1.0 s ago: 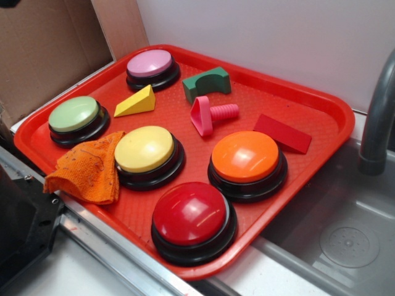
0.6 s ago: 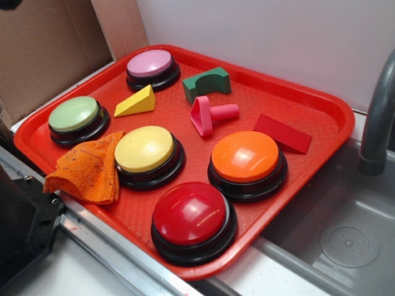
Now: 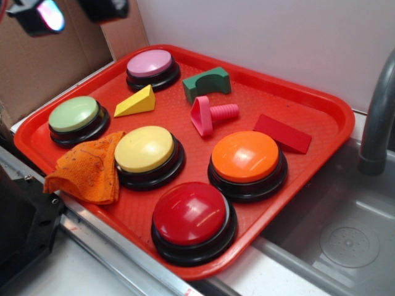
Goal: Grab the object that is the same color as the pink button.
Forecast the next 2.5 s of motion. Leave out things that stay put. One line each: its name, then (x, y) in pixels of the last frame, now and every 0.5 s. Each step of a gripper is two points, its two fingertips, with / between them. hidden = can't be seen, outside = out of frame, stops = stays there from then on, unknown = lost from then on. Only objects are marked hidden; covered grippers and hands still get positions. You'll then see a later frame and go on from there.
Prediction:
robot's right gripper: (65, 34)/(114, 24) (162, 82)/(215, 67) (198, 109)/(247, 96) (193, 117)/(240, 106) (198, 130)/(231, 123) (198, 125)/(217, 123)

